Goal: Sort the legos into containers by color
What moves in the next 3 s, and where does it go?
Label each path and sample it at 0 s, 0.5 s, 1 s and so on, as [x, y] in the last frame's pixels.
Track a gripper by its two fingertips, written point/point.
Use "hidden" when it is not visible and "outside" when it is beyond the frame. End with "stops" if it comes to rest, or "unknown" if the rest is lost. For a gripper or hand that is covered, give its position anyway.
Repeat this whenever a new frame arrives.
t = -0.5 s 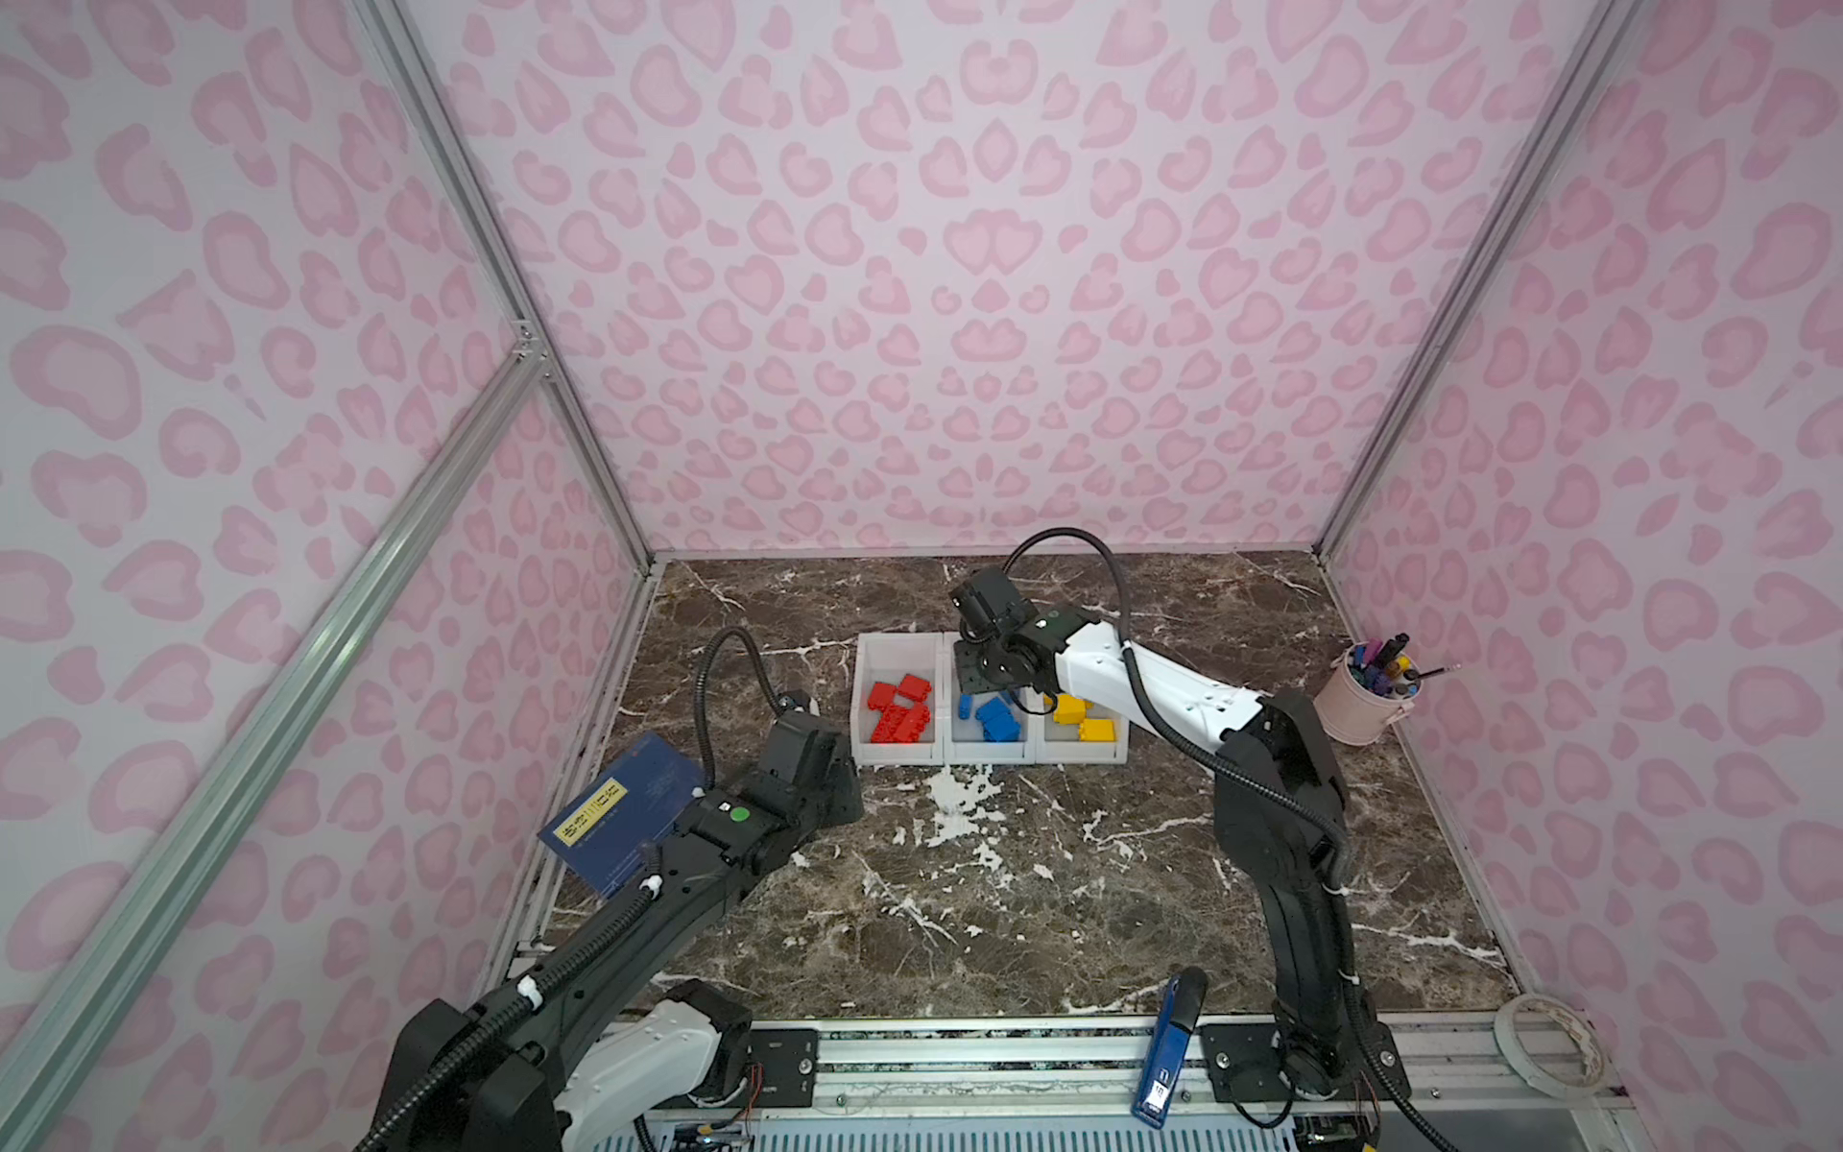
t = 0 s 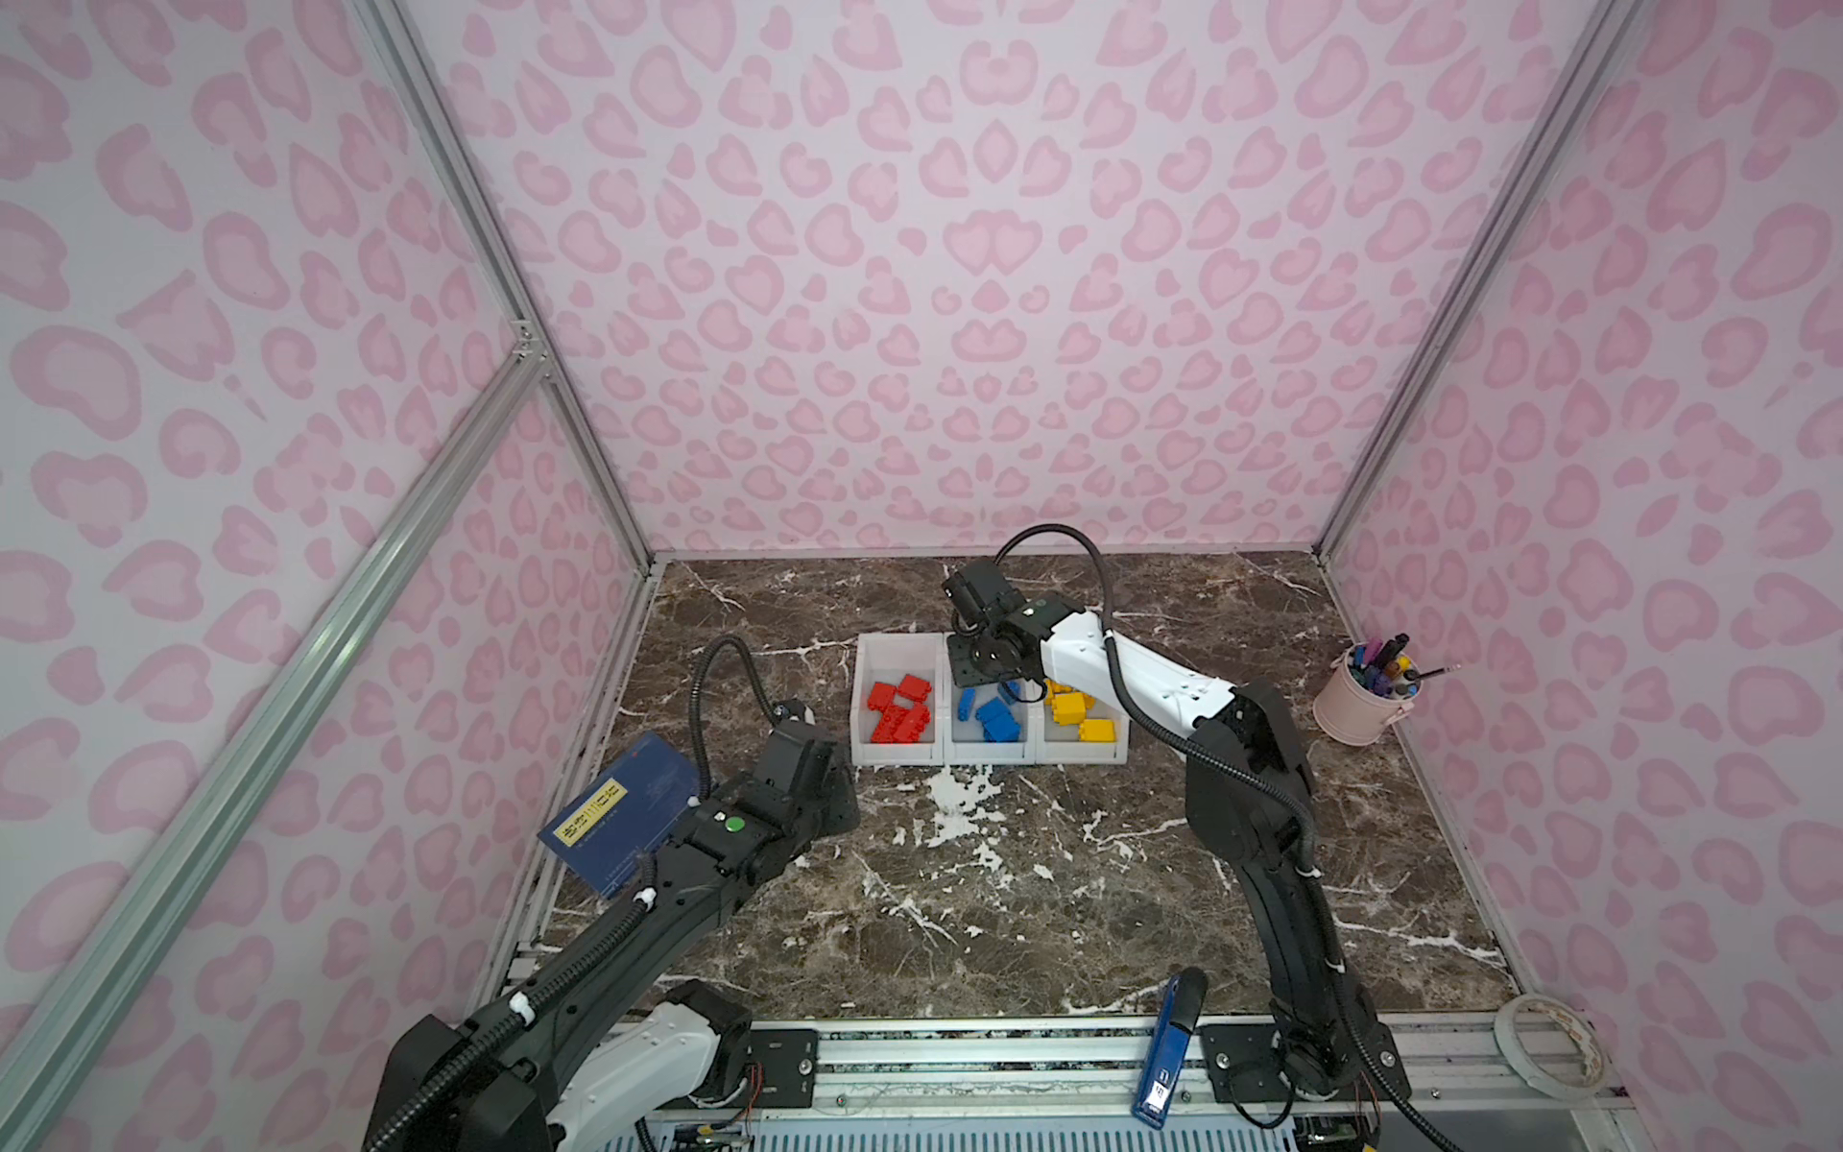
robot's left gripper: [812, 789]/[851, 782] [810, 788]/[849, 780] [768, 761]/[817, 750] [661, 780]/[726, 744] [653, 771]/[719, 737] [697, 716]/[764, 703] [701, 708]/[768, 697]
robot's right gripper: [958, 665]/[989, 660] [975, 651]/[1008, 646] [1075, 625]/[1110, 623] [1217, 667]/[1259, 673] [1233, 734]/[1310, 751] [1221, 703]/[1295, 715] [1221, 693]/[1296, 705]

